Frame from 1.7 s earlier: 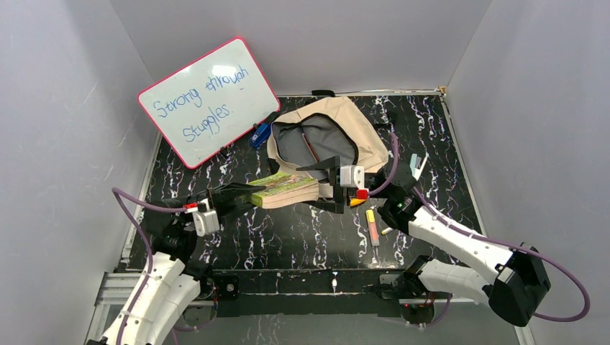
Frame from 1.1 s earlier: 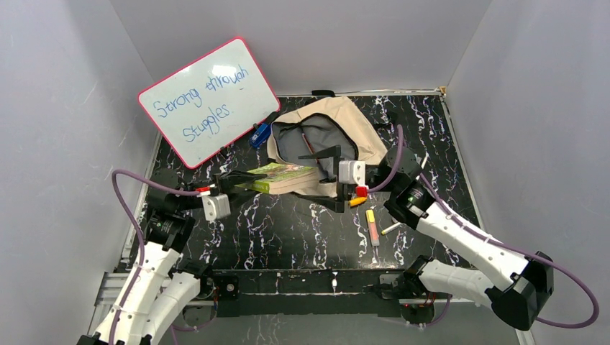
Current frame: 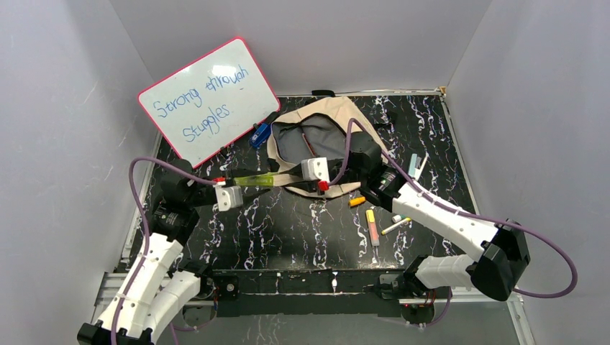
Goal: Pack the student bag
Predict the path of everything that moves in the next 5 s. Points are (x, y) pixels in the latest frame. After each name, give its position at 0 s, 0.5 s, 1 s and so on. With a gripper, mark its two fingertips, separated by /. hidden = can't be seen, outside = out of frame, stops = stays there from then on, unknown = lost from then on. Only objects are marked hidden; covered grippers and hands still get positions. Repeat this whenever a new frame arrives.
green paperback book: (270, 179) (280, 183) (290, 187) (302, 186) (319, 167) (315, 166) (305, 168) (301, 160) (299, 155) (297, 153) (294, 154)
robot's left gripper: (268, 172)/(271, 189) (258, 156)/(269, 188) (253, 156)/(266, 191) (258, 162)/(267, 196) (250, 150)/(264, 172) (254, 143)/(265, 137) (270, 142)/(272, 128) (274, 142)/(275, 129) (276, 142)/(276, 130) (275, 133)/(275, 130) (278, 132)/(278, 128)
robot's right gripper: (280, 182)/(279, 174) (311, 178)/(311, 170) (325, 195)/(325, 186) (332, 199)/(332, 190) (350, 184)/(353, 176) (331, 187)/(332, 181) (320, 183)/(320, 177) (318, 178)/(318, 173) (316, 173)/(315, 168) (313, 172)/(312, 167) (316, 179)/(313, 155)

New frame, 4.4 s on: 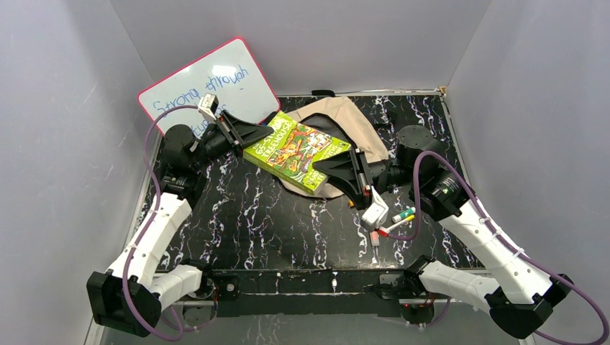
green paperback book: (297, 152) (296, 156) (281, 138) (278, 131) (275, 124) (273, 120) (280, 119) (290, 122) (292, 124) stops
robot's left gripper: (275, 133)/(275, 130) (279, 133)/(279, 129) (258, 120)/(258, 117) (249, 107)/(250, 105) (244, 101)/(245, 99) (244, 103)/(245, 102) (244, 107)/(245, 102) (252, 120)/(252, 114) (254, 126)/(254, 119) (256, 132)/(259, 125) (267, 136)/(269, 129)
robot's right gripper: (313, 172)/(312, 167) (316, 178)/(312, 155) (321, 191)/(324, 161) (330, 148)/(349, 145) (313, 133)/(318, 146) (301, 130)/(301, 139) (305, 132)/(305, 134) (320, 128)/(320, 129) stops

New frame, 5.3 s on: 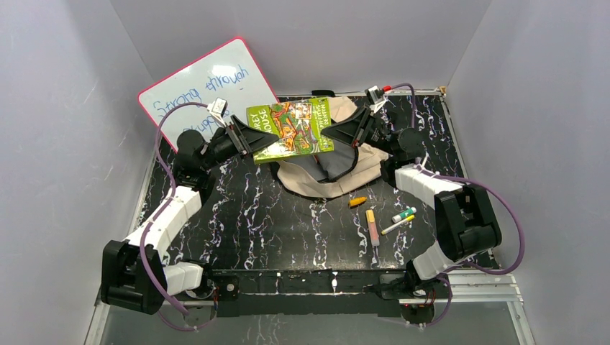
green paperback book: (291, 130) (296, 132) (296, 132) (295, 133) (284, 139) (265, 148) (257, 153) (261, 151) (274, 145) (284, 139) (299, 137)
robot's left gripper: (276, 140)/(278, 136) (278, 140)/(279, 138) (278, 141)/(280, 139) (278, 140)/(279, 138) (266, 141)/(267, 138) (250, 155)/(254, 151) (242, 161)/(246, 157) (244, 158)/(248, 154) (261, 151)/(264, 147) (274, 146)/(277, 142) (292, 148)/(295, 144)
robot's right gripper: (321, 129)/(320, 129) (327, 128)/(327, 128) (326, 129)/(326, 129) (326, 128)/(326, 127) (343, 120)/(356, 121) (315, 146)/(329, 141) (316, 158)/(330, 147) (326, 150)/(326, 150) (324, 134)/(324, 134) (321, 137)/(321, 137) (319, 136)/(319, 136)

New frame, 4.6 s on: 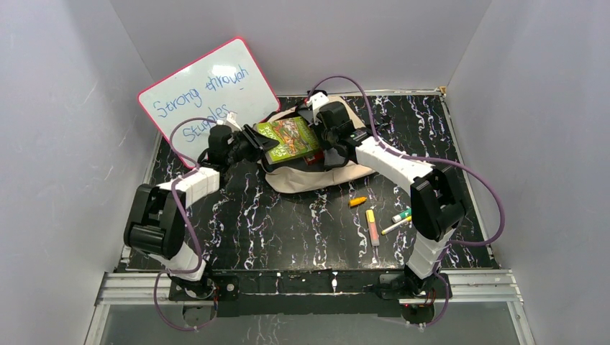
green paperback book: (288, 139) (300, 137) (312, 134) (318, 135) (319, 138) stops
robot's left gripper: (276, 145)/(279, 142) (294, 147)/(297, 143) (308, 138)/(310, 134) (313, 141)/(317, 135) (308, 145)/(320, 132) (288, 141)/(306, 130) (256, 152)/(279, 146) (251, 166)/(268, 163) (261, 165)/(263, 165) stops
robot's right gripper: (321, 138)/(321, 138) (318, 136)/(318, 136) (317, 137)/(317, 137) (318, 139)/(318, 139) (319, 138)/(319, 138) (320, 138)/(320, 138) (323, 142)/(323, 142) (323, 144)/(323, 144) (323, 140)/(323, 140) (324, 138)/(324, 138) (315, 155)/(324, 145)

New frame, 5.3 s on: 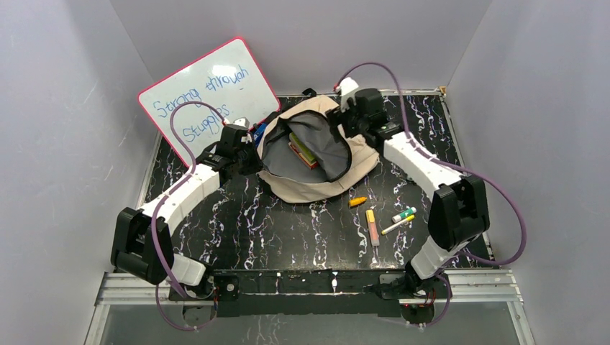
robot's right gripper: (330, 131)/(350, 120) (331, 132)/(344, 124) (330, 134)/(338, 128) (330, 133)/(331, 132) (311, 136)/(311, 136) (285, 153)/(285, 153) (278, 166)/(282, 161) (297, 175)/(305, 163) (300, 181)/(306, 171) stops

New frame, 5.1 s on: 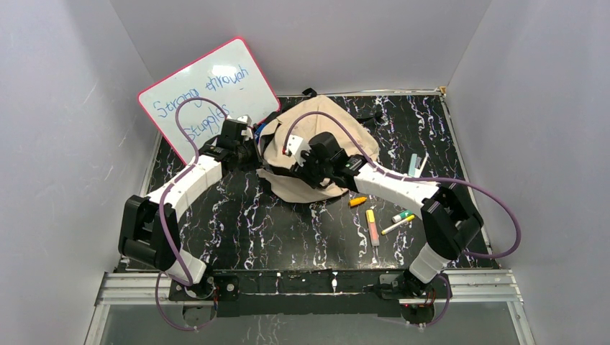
robot's left gripper: (262, 165)/(264, 164) (262, 165)/(265, 165) (266, 160)/(278, 161) (295, 164)/(302, 175) (304, 187)/(308, 201) (298, 183)/(302, 196) (301, 194)/(301, 196) stops
robot's right gripper: (302, 178)/(308, 166) (305, 169)/(305, 169) (305, 159)/(305, 159) (309, 156)/(309, 156) (309, 155)/(309, 155) (309, 157)/(309, 157) (306, 159)/(306, 159) (303, 168)/(303, 168) (295, 177)/(295, 177) (291, 177)/(294, 174) (296, 165)/(302, 160)

